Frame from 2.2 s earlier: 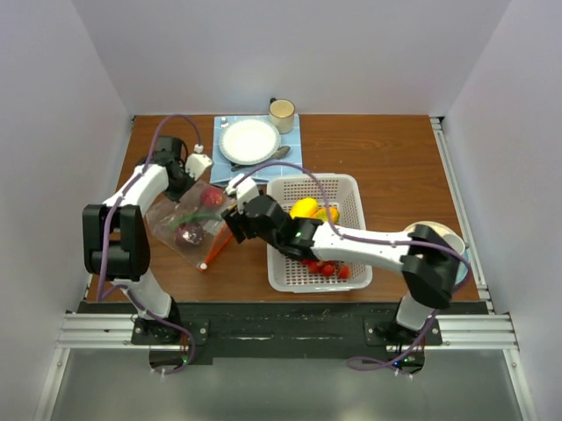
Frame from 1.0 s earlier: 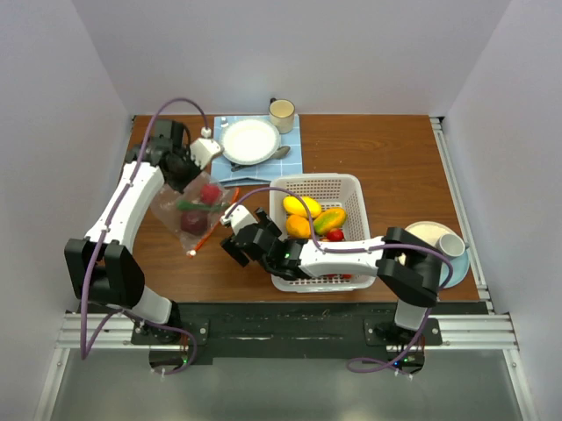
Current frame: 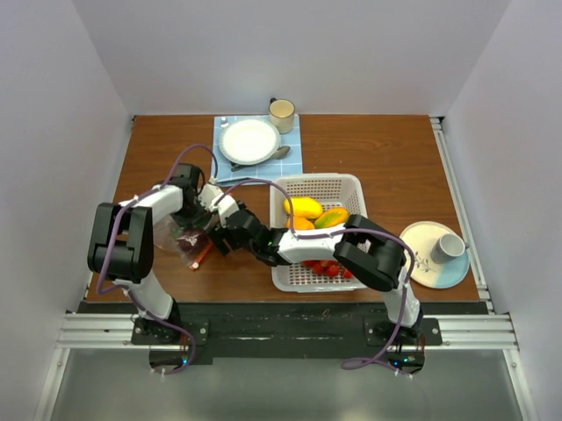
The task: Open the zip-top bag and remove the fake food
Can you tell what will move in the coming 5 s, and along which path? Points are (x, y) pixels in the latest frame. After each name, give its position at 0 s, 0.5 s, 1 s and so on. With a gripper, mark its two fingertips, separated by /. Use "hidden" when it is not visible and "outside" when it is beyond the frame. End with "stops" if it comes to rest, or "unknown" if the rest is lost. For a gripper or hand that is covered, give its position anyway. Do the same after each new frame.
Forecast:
clear zip-top bag with orange zipper: (191, 232) (190, 229) (187, 227) (183, 225) (180, 222) (178, 220) (178, 220) (184, 225) stops
dark red fake apple: (191, 240) (190, 238) (185, 236) (178, 233) (177, 233) (175, 229) (177, 228) (183, 235) (183, 238) (179, 239) (192, 238)
green fake chili pepper: (188, 228) (188, 225) (184, 222) (178, 219) hidden hidden hidden (181, 225) stops
robot's left gripper: (181, 222)/(181, 222) (181, 218)/(181, 218) (178, 214)/(178, 214) (181, 213)/(181, 213) (186, 212)/(186, 212) (188, 211)/(188, 211) (185, 214)/(185, 214) (180, 215)/(180, 215) stops
robot's right gripper: (215, 239)/(234, 221) (216, 241)/(231, 226) (205, 238)/(221, 222) (189, 239)/(208, 219) (173, 235)/(194, 215) (164, 233)/(186, 214) (170, 226)/(179, 219) (195, 261)/(213, 243) (190, 263)/(210, 241) (177, 254)/(196, 234) (190, 248)/(203, 235)

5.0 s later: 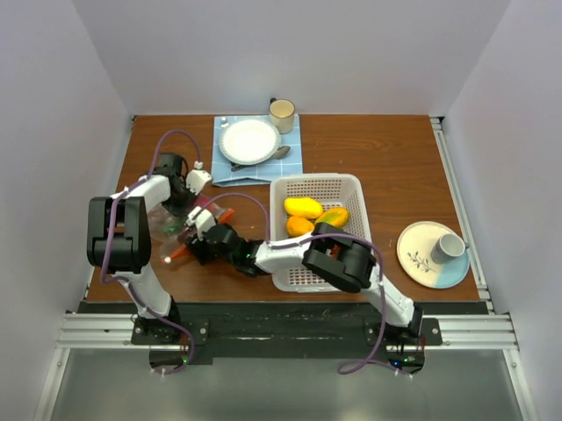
clear zip-top bag with orange zipper: (184, 227) (186, 226) (197, 233) (191, 238) (188, 229) (185, 225) (185, 225) (185, 223) (184, 220) (186, 224) (190, 229)
dark red fake apple: (193, 238) (235, 208) (284, 209) stops
green fake chili pepper: (181, 225) (189, 227) (202, 236) (197, 240) (187, 233) (184, 231) (185, 235) (186, 235) (185, 231) (187, 234) (190, 240)
bright red round fake fruit: (203, 205) (201, 203) (210, 214) (206, 212) (200, 206) (199, 205) hidden hidden hidden (216, 210) (217, 215)
white plastic basket: (321, 232) (321, 232) (321, 232) (310, 233) stops
robot's left gripper: (178, 215)/(178, 215) (178, 215)/(178, 215) (189, 220)/(189, 220) (183, 228)/(183, 228) (174, 215)/(174, 215) (173, 211)/(173, 211) (176, 214)/(176, 214) (180, 218)/(180, 218) (183, 221)/(183, 221) (187, 222)/(187, 222) (190, 227)/(190, 227)
robot's right gripper: (192, 248)/(205, 235) (238, 223)/(255, 210) (279, 217)/(307, 204) (235, 228)/(241, 223) (227, 243)/(234, 236) (199, 233)/(212, 219) (196, 236)/(210, 221) (196, 236)/(210, 217) (191, 232)/(207, 209) (195, 241)/(199, 234) (202, 254)/(216, 230)

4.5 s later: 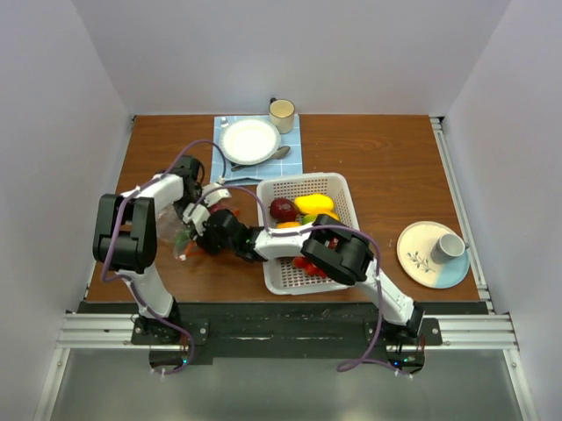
clear zip-top bag with orange zipper: (186, 225) (191, 229) (189, 227) (189, 229) (192, 240) (191, 242) (189, 242) (178, 222) (178, 225) (180, 230) (180, 237)
dark red fake apple: (283, 210) (283, 210) (283, 210) (283, 210) (295, 205) stops
green fake chili pepper: (187, 234) (191, 240) (190, 239) (191, 240) (199, 247) (200, 247) (198, 247) (191, 225) (198, 229) (200, 234) (200, 240)
bright red round fake fruit: (216, 210) (217, 216) hidden hidden hidden hidden hidden (193, 202) (186, 205) stops
yellow fake fruit: (313, 203) (313, 203) (313, 203) (313, 203) (325, 203) stops
robot's left gripper: (188, 223)/(188, 223) (190, 227)/(190, 227) (194, 231)/(194, 231) (194, 234)/(194, 234) (194, 242)/(194, 242) (193, 246)/(193, 246) (193, 244)/(193, 244) (177, 210)/(179, 213) (163, 168)/(179, 187) (186, 239)/(196, 250) (179, 240)/(188, 251)
robot's right gripper: (196, 244)/(201, 237) (201, 253)/(216, 228) (195, 245)/(211, 220) (201, 246)/(216, 222) (229, 225)/(248, 205) (217, 244)/(233, 224) (205, 244)/(223, 226) (213, 246)/(232, 230) (214, 244)/(233, 228) (219, 235)/(238, 221) (221, 227)/(241, 214)

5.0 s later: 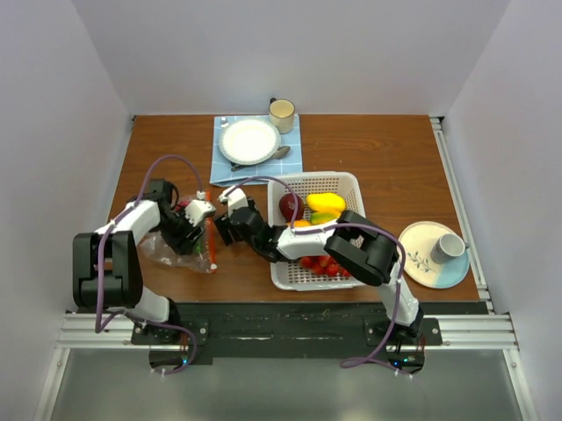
clear zip-top bag with orange zipper: (180, 238) (182, 229) (186, 223) (187, 222) (190, 226) (189, 229) (187, 233) (185, 227) (191, 231) stops
green fake chili pepper: (200, 240) (201, 231) (207, 224) (210, 224) (219, 225) hidden hidden hidden hidden (313, 212) (313, 212)
bright red round fake fruit: (185, 206) (185, 200) (191, 199) (194, 198) (198, 200) (197, 206) (196, 211) (199, 208) (207, 214) (209, 216) (211, 215)
robot's left gripper: (180, 241)/(189, 253) (186, 228)/(191, 237) (193, 219)/(197, 228) (199, 219)/(203, 228) (209, 227)/(213, 234) (200, 237)/(203, 244) (172, 198)/(186, 219) (175, 213)/(183, 221) (185, 211)/(185, 211) (192, 223)/(192, 223) (195, 209)/(195, 209)
robot's right gripper: (222, 228)/(242, 215) (217, 226)/(236, 214) (219, 223)/(238, 211) (209, 223)/(230, 215) (211, 225)/(228, 221) (221, 230)/(229, 227) (244, 211)/(252, 208) (296, 187)/(307, 185) (273, 194)/(303, 185) (228, 238)/(246, 220) (214, 234)/(233, 217)

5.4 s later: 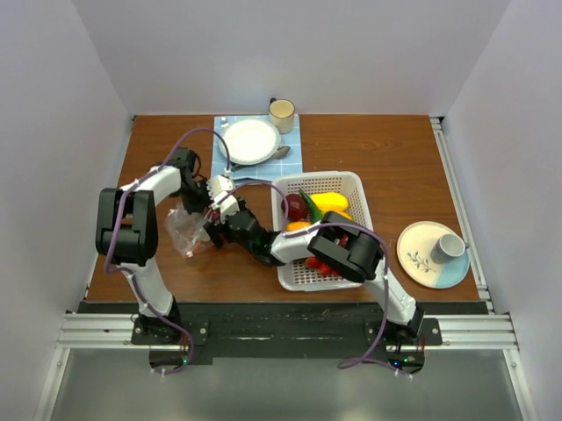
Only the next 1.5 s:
clear zip-top bag with orange zipper: (191, 229) (194, 232) (199, 233) (207, 233)
bright red round fake fruit: (213, 215) (216, 219) (250, 205) (301, 186)
robot's right gripper: (210, 229)/(231, 211) (210, 221)/(229, 208) (226, 229)/(242, 217) (291, 194)/(314, 187)

